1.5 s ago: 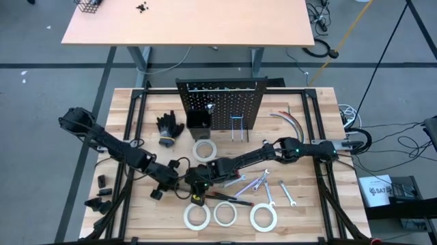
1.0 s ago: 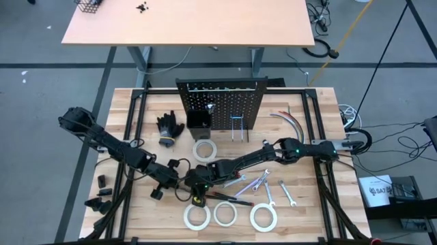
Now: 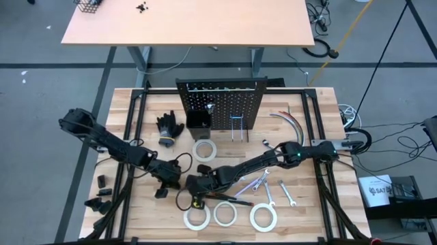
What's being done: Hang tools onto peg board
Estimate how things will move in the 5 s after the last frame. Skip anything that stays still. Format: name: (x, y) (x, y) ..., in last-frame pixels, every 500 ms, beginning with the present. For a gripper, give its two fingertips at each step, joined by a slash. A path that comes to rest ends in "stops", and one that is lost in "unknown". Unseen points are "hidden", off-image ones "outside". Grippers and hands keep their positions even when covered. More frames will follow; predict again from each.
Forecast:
black marker pen: (186, 189) (188, 186) (190, 184) (190, 184) (190, 183) (190, 181) (192, 173) (188, 155) (191, 151) (202, 152) (205, 151)
robot's left gripper: (179, 188)/(178, 189) (181, 188)/(179, 195) (186, 181)/(184, 188) (185, 181)/(183, 188) (183, 184)/(182, 186) (183, 183)/(183, 184) (187, 179)/(187, 180) (191, 163)/(191, 164) (196, 160)/(196, 161) (208, 164)/(207, 165) (209, 159)/(209, 160)
robot's right gripper: (195, 191)/(196, 189) (197, 190)/(197, 189) (195, 186)/(195, 185) (195, 184)/(195, 184) (194, 183)/(194, 182) (197, 185)/(198, 178) (220, 179)/(221, 171) (232, 164)/(235, 156) (222, 153)/(222, 147) (216, 152)/(217, 143) (210, 153)/(211, 142)

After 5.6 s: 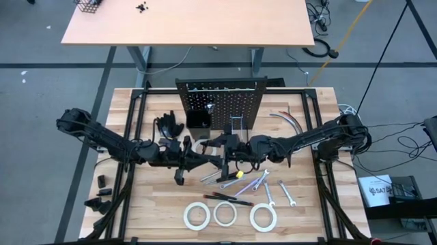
black marker pen: (204, 150) (205, 152) (201, 142) (201, 122) (201, 122) (201, 123) hidden hidden hidden hidden hidden
robot's left gripper: (208, 160)/(208, 161) (208, 162)/(208, 163) (204, 160)/(203, 167) (192, 154)/(192, 161) (191, 155)/(191, 162) (191, 155)/(191, 162) (191, 155)/(191, 162) (193, 160)/(192, 167) (196, 175)/(194, 182) (199, 181)/(198, 188) (195, 180)/(195, 187)
robot's right gripper: (199, 154)/(201, 144) (200, 151)/(200, 150) (199, 141)/(199, 139) (197, 116)/(198, 115) (199, 115)/(200, 114) (198, 120)/(203, 114) (203, 124)/(208, 117) (222, 169)/(223, 162) (240, 190)/(241, 182) (246, 195)/(247, 188) (240, 193)/(240, 185)

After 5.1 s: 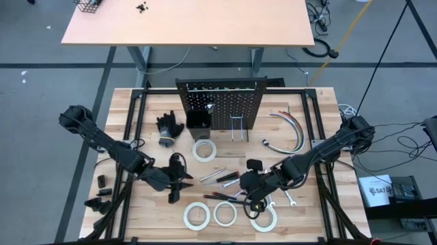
robot's left gripper: (193, 179)/(193, 185) (192, 178)/(192, 185) (203, 180)/(202, 187) (206, 177)/(206, 184) stops
robot's right gripper: (241, 194)/(240, 186) (244, 205)/(244, 197) (259, 204)/(259, 196) (263, 194)/(265, 187) (255, 194)/(256, 187) (254, 190)/(254, 183) (250, 183)/(250, 175) (249, 187)/(248, 180) (249, 187)/(248, 180) (247, 191)/(246, 184) (246, 188)/(245, 186)

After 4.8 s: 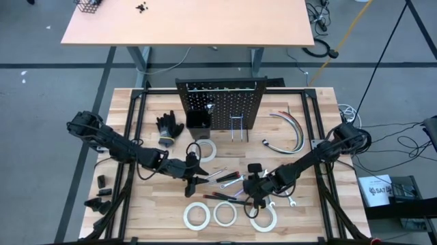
purple pen: (247, 187) (242, 186) (238, 185) stops
black screwdriver with red cap: (224, 178) (224, 178) (224, 178) (224, 178) (224, 178) (224, 177) (222, 172) stops
black screwdriver with red cap: (225, 180) (225, 180) (225, 180) (225, 180) (225, 180) (224, 179) (223, 173) stops
robot's left gripper: (209, 175)/(209, 182) (208, 177)/(208, 183) (210, 176)/(210, 183) (212, 177)/(212, 183) (212, 178)/(211, 184) (212, 178)/(211, 184) (211, 178)/(211, 184) (212, 180)/(212, 185) (227, 185)/(227, 190) stops
robot's right gripper: (245, 190)/(245, 185) (245, 185)/(245, 185) (238, 184)/(237, 183) (244, 187)/(244, 186) (253, 188)/(251, 180) (250, 184)/(248, 177) (253, 181)/(253, 180) (250, 182)/(250, 182) (247, 182)/(247, 182) stops

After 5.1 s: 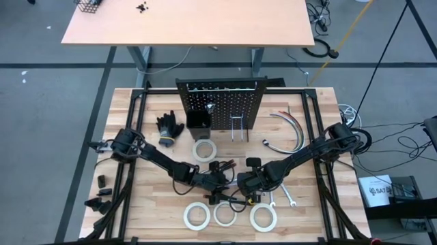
robot's right gripper: (246, 181)/(246, 181) (243, 182)/(243, 182) (243, 185)/(243, 183) (242, 186)/(242, 182) (242, 186)/(242, 182) (242, 187)/(243, 183) (245, 191)/(246, 187) (251, 188)/(252, 185) (252, 188)/(251, 184) (252, 189)/(250, 186) (252, 190)/(252, 187)

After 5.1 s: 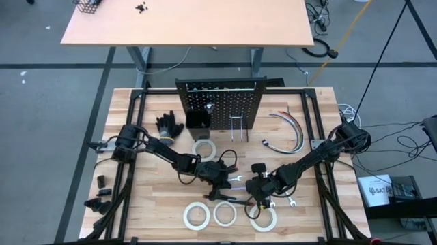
purple pen: (233, 189) (231, 187) (229, 189) (229, 189) (228, 187) (228, 179) (220, 178) (212, 176) (210, 175) stops
robot's left gripper: (231, 186)/(231, 188) (228, 184)/(226, 190) (223, 184)/(223, 189) (222, 188)/(221, 188) (224, 188)/(224, 188) (230, 176)/(230, 177) (213, 177)/(213, 178) (202, 176)/(202, 177) stops
robot's right gripper: (252, 190)/(252, 188) (248, 189)/(248, 187) (244, 194)/(244, 192) (243, 194)/(243, 194) (242, 190)/(242, 187) (241, 180)/(241, 177) (240, 181)/(239, 176) (233, 175)/(233, 170) (228, 172)/(226, 158) (215, 177)/(212, 164) (213, 175)/(211, 166)

